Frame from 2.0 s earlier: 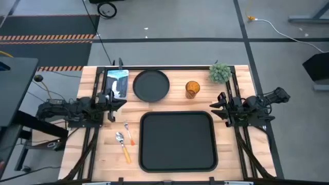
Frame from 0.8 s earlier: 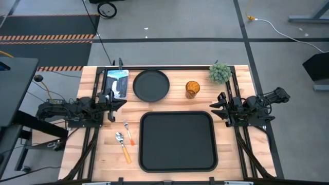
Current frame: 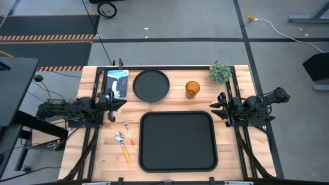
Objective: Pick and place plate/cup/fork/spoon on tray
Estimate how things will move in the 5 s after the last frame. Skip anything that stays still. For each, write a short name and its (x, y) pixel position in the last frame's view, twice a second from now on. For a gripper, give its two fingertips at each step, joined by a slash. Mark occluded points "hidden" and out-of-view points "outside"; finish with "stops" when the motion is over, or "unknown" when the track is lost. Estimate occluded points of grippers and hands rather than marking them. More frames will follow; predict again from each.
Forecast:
robot's left gripper: (127, 101)/(127, 101) (127, 101)/(127, 101) (127, 101)/(127, 101) (121, 96)/(121, 96) (122, 89)/(122, 89) (132, 96)/(132, 97) (142, 95)/(142, 95) (157, 86)/(157, 86) (175, 87)/(175, 88) (182, 84)/(185, 87) (186, 81)/(190, 85)
robot's right gripper: (212, 110)/(210, 106) (212, 110)/(210, 106) (212, 110)/(210, 106) (212, 97)/(213, 93) (210, 108)/(210, 103) (210, 111)/(208, 106) (207, 108)/(206, 103) (203, 106)/(203, 102) (204, 100)/(205, 96) stops

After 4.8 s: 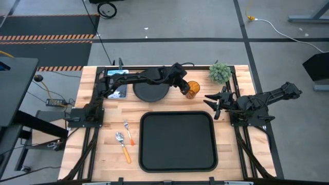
amber plastic cup: (192, 89) (192, 89) (191, 90) (190, 91) (188, 93) (194, 95) (201, 116) (204, 119) (204, 121) (205, 121) (207, 120)
robot's left gripper: (185, 81)/(189, 85) (186, 81)/(190, 86) (185, 83)/(187, 86) (184, 85)/(186, 87) (185, 86)/(185, 86) (192, 87)/(192, 87) (200, 111)/(200, 111) (201, 110)/(202, 111) (200, 111)/(201, 112) (201, 110)/(203, 114) (206, 109)/(206, 115)
robot's right gripper: (204, 101)/(205, 96) (204, 101)/(206, 96) (205, 100)/(206, 96) (205, 100)/(206, 96) (205, 100)/(206, 96) (208, 95)/(210, 90) (212, 91)/(214, 87) stops

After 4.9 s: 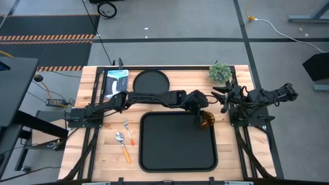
robot's left gripper: (206, 107)/(207, 113) (200, 131)/(197, 136) (201, 128)/(200, 134) (202, 123)/(201, 128) (185, 117)/(184, 122) (163, 102)/(163, 107) (142, 85)/(145, 88) (132, 78)/(137, 80) (133, 84)/(137, 85) (135, 83)/(136, 83) (137, 78)/(137, 78)

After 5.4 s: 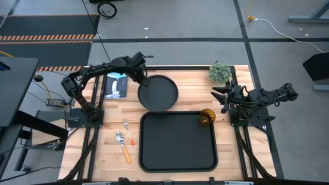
round black plate: (158, 93) (169, 124) (177, 137) (183, 142) (189, 147) (192, 148) stops
robot's left gripper: (145, 83)/(145, 83) (158, 107)/(159, 108) (164, 123)/(164, 123) (166, 130)/(166, 130) (172, 134)/(173, 134) (176, 134)/(176, 134) (176, 134)/(178, 135) (163, 135)/(165, 138) (135, 129)/(136, 131) (126, 127)/(127, 127) (127, 130)/(133, 131)
robot's right gripper: (211, 92)/(213, 88) (211, 93)/(213, 89) (211, 94)/(212, 90) (212, 97)/(212, 92) (212, 96)/(213, 91) (212, 97)/(212, 92) (212, 97)/(212, 92) (212, 97)/(212, 92) (212, 97)/(212, 92) stops

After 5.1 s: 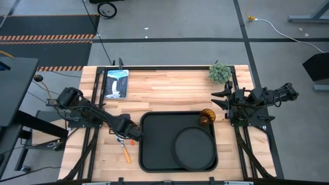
fork with orange handle: (129, 133) (129, 133) (128, 133) (128, 132) (134, 135) (152, 141) (163, 145) (165, 146) stops
robot's left gripper: (126, 130)/(132, 131) (126, 131)/(130, 131) (128, 131)/(129, 131) (128, 130)/(129, 130) (136, 129)/(137, 129) (153, 136)/(153, 137) (166, 144)/(166, 144) (166, 145)/(166, 145) (166, 145)/(166, 145) (163, 146)/(166, 146) (144, 151)/(145, 152)

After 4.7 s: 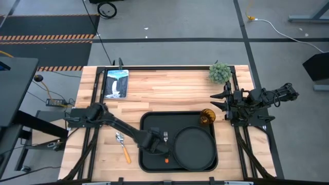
spoon with yellow handle: (123, 147) (123, 147) (123, 147) (123, 147) hidden hidden (129, 145) (129, 144) (130, 145) (138, 144) (146, 143)
robot's left gripper: (157, 146)/(160, 147) (136, 155)/(137, 155) (123, 153)/(125, 153) (121, 153)/(128, 152) (125, 153)/(128, 153) (126, 152)/(128, 152) (129, 147)/(129, 147) (126, 144)/(131, 144) (127, 147)/(131, 147) (130, 145)/(132, 144) (144, 143)/(145, 143)

